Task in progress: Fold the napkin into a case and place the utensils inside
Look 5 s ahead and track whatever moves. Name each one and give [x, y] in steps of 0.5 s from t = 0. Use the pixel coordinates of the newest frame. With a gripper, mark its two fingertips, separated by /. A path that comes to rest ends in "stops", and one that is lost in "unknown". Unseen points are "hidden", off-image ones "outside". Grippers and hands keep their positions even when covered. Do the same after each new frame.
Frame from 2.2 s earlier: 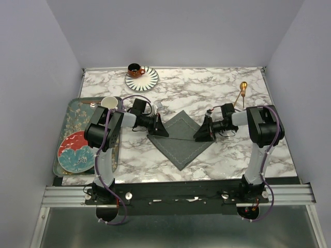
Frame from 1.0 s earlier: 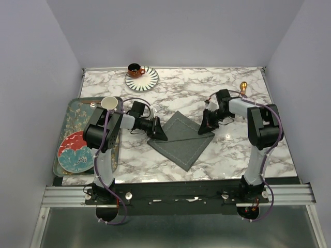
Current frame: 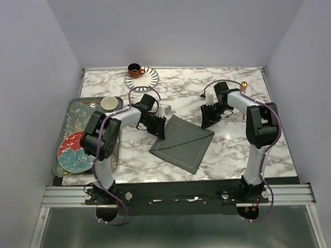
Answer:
dark grey napkin: [183, 144] [182, 148] [180, 149] [180, 149] [179, 151] stops
robot's left gripper: [163, 138]/[165, 139] [161, 142]/[163, 143] [190, 116]/[193, 123] [193, 123]/[194, 129] [192, 130]/[192, 130] stops
robot's right gripper: [202, 128]/[205, 127] [199, 130]/[204, 128] [210, 129]/[215, 131] [211, 128]/[217, 132] [209, 129]/[217, 133] [206, 125]/[214, 131] [200, 127]/[206, 131] [201, 131]/[204, 133] [199, 133]/[202, 135] [200, 135]/[203, 136] [202, 136]/[203, 136]

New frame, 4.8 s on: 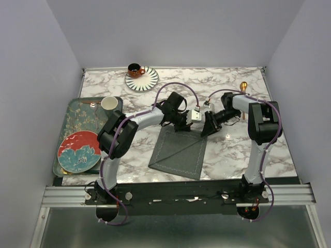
dark grey napkin: [178, 151] [178, 151] [177, 151] [177, 152] [176, 152] [176, 152] [176, 152] [176, 152] [179, 142] [187, 81] [188, 115]
robot's left gripper: [190, 131]/[190, 131] [186, 123]/[187, 130] [160, 116]/[164, 124] [160, 116]/[159, 129] [165, 116]/[163, 128] [169, 119]/[166, 131] [169, 122]/[166, 131] [168, 126]/[166, 129] [166, 118]/[166, 118] [170, 70]/[170, 70] [168, 127]/[168, 127]
robot's right gripper: [201, 136]/[203, 136] [203, 136]/[203, 136] [200, 134]/[200, 134] [197, 136]/[197, 136] [195, 137]/[195, 137] [195, 138]/[195, 138] [194, 139]/[194, 139] [194, 138]/[194, 138] [200, 128]/[200, 128] [210, 82]/[210, 82] [206, 125]/[206, 125]

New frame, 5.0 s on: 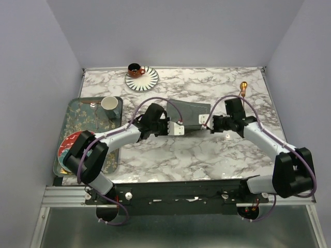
dark grey napkin: [188, 115] [187, 127] [186, 133] [185, 133] [186, 134] [186, 134] [187, 134] [186, 136] [183, 138] stops
robot's left gripper: [168, 127]/[168, 127] [168, 144]/[168, 144] [166, 126]/[168, 136] [161, 110]/[168, 113] [164, 116]/[170, 115] [168, 115]/[170, 116] [155, 101]/[161, 104] [164, 118]/[164, 118] [155, 140]/[155, 140] [157, 126]/[160, 129] [159, 130]/[161, 133]
robot's right gripper: [206, 125]/[206, 125] [206, 145]/[206, 145] [210, 149]/[209, 135] [202, 142]/[204, 137] [207, 150]/[208, 146] [208, 148]/[210, 144] [206, 139]/[209, 133] [204, 149]/[206, 146] [203, 134]/[206, 128] [213, 127]/[224, 126] [208, 130]/[216, 133]

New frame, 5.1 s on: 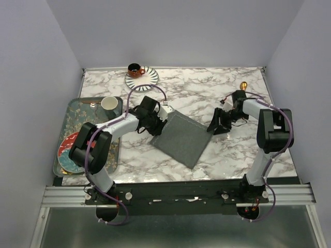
dark grey napkin: [182, 138] [179, 138] [179, 135] [179, 133] [180, 132] [181, 131] [182, 133] [182, 133] [179, 141] stops
robot's left gripper: [159, 131]/[161, 133] [155, 146]/[155, 146] [157, 139]/[158, 140] [167, 133]/[170, 135] [172, 151]/[176, 150] [169, 156]/[172, 155] [175, 130]/[178, 131] [172, 131]/[176, 131] [167, 138]/[171, 139] [166, 127]/[170, 129] [163, 126]/[168, 128]
robot's right gripper: [208, 130]/[213, 133] [204, 124]/[204, 124] [198, 112]/[204, 111] [192, 125]/[198, 124] [184, 144]/[190, 150] [190, 142]/[194, 149] [191, 113]/[195, 117] [191, 114]/[196, 120] [193, 117]/[198, 122] [202, 119]/[207, 120] [201, 121]/[204, 123]

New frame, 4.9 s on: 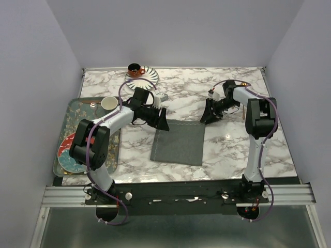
robot's left gripper: [164, 127]/[169, 129] [161, 132]/[165, 133] [164, 128]/[167, 128] [161, 131]/[165, 131] [165, 139]/[165, 139] [166, 141]/[166, 141] [166, 140]/[166, 140] [165, 129]/[165, 129] [169, 137]/[169, 136] [168, 139]/[168, 139] [160, 133]/[165, 132]
robot's right gripper: [201, 121]/[205, 123] [202, 121]/[202, 121] [202, 114]/[202, 114] [197, 116]/[197, 116] [195, 120]/[195, 120] [194, 132]/[194, 132] [197, 146]/[197, 146] [196, 139]/[196, 139] [195, 135]/[195, 135] [197, 138]/[197, 138] [199, 149]/[199, 149]

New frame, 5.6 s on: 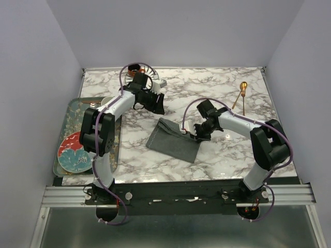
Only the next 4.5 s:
robot's left gripper: [159, 110]/[164, 113] [158, 124]/[161, 125] [157, 128]/[157, 128] [153, 122]/[159, 125] [156, 124]/[158, 133] [163, 127]/[162, 135] [162, 132]/[162, 134] [162, 134]/[162, 134] [161, 134]/[161, 134] [160, 127]/[159, 132]
robot's right gripper: [198, 141]/[198, 141] [198, 139]/[198, 139] [199, 131]/[199, 131] [197, 130]/[197, 130] [198, 133]/[198, 133] [198, 134]/[198, 134] [197, 133]/[197, 133] [196, 131]/[196, 131] [196, 140]/[196, 140] [197, 139]/[197, 139]

